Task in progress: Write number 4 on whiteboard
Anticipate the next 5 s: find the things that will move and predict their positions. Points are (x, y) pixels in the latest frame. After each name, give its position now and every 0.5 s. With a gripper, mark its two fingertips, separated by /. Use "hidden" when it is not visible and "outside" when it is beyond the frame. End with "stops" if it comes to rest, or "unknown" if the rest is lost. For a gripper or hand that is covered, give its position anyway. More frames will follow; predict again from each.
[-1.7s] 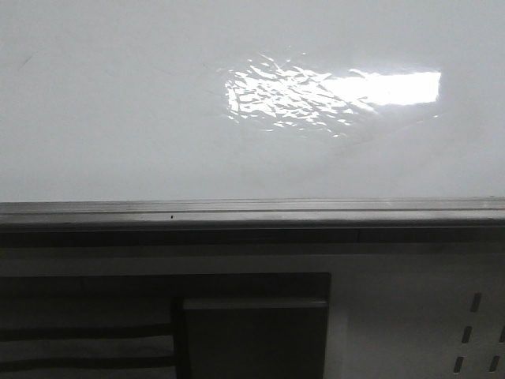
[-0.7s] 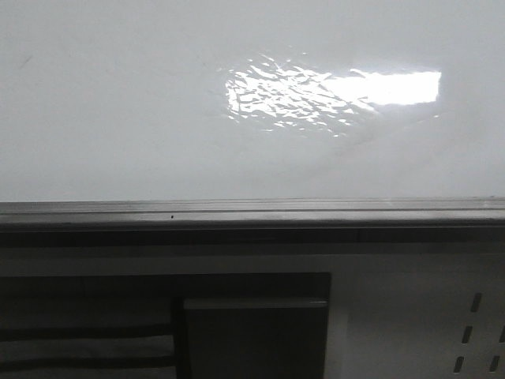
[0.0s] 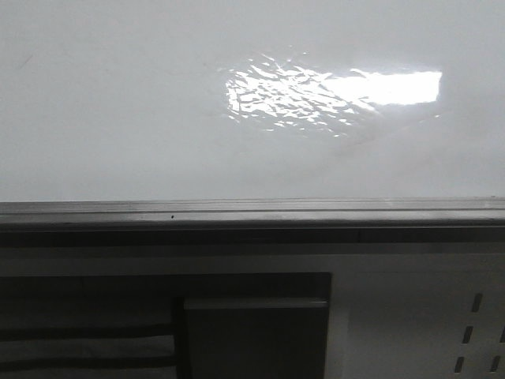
black marker wrapped in tape: hidden hidden hidden hidden hidden hidden hidden hidden hidden (28, 22) (117, 2)
robot's left gripper: outside outside outside outside outside outside outside outside outside (25, 40)/(31, 42) outside

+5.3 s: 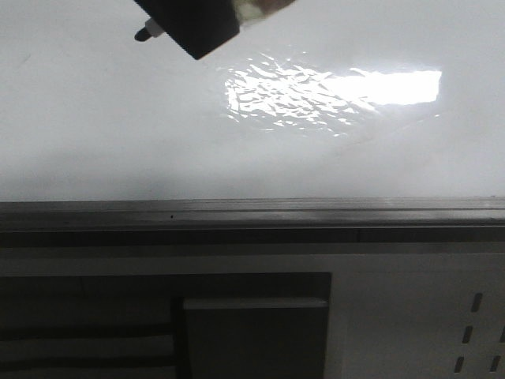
black marker wrapped in tape: (217, 5) (214, 6) (230, 7) (349, 3) (431, 25) (327, 14) (286, 37) (281, 75) (357, 78) (309, 37) (322, 15)
robot's right gripper: outside outside outside outside outside outside (306, 16)/(317, 18) (297, 59)/(308, 59) (375, 57)/(385, 57) (331, 17)/(342, 18) (367, 25)/(375, 25)

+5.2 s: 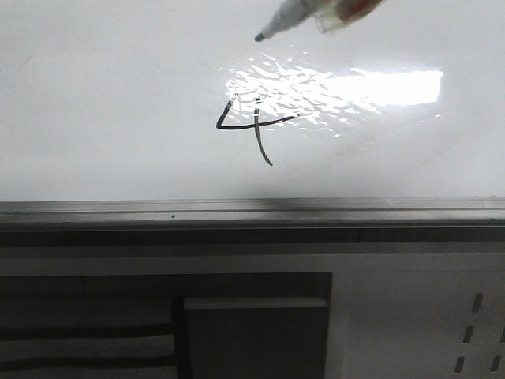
black marker wrapped in tape: (327, 6) (327, 6) (327, 6) hidden hidden hidden (2, 55) (3, 59) (2, 63) stops
robot's left gripper: outside outside outside outside outside outside outside outside/(10, 93) outside outside outside

